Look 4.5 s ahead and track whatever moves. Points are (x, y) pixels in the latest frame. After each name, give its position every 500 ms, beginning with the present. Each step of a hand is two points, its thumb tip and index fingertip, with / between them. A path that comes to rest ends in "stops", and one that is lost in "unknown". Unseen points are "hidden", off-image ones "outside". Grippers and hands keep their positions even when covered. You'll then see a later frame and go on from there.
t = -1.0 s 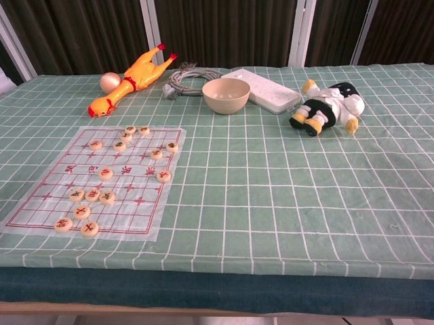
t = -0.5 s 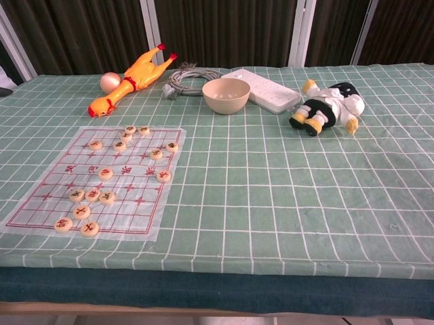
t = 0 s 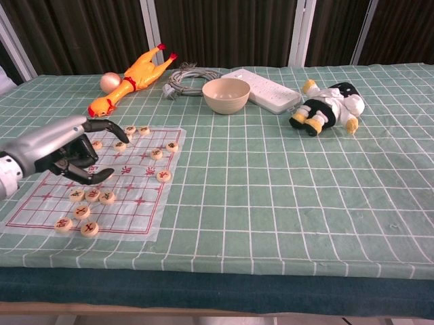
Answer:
round wooden xiangqi piece with red character: (163, 176) (163, 176) (163, 176) (163, 176) (163, 177) (163, 169) (164, 162) (168, 164) stops
robot hand: (113, 171)/(128, 142) (149, 175)/(159, 154) (152, 184)/(161, 164) (156, 183)/(163, 167) (160, 183)/(164, 169) (161, 175)/(163, 163) (162, 168)/(163, 155) (165, 169)/(168, 157) (150, 162)/(159, 136) (123, 150)/(138, 113)

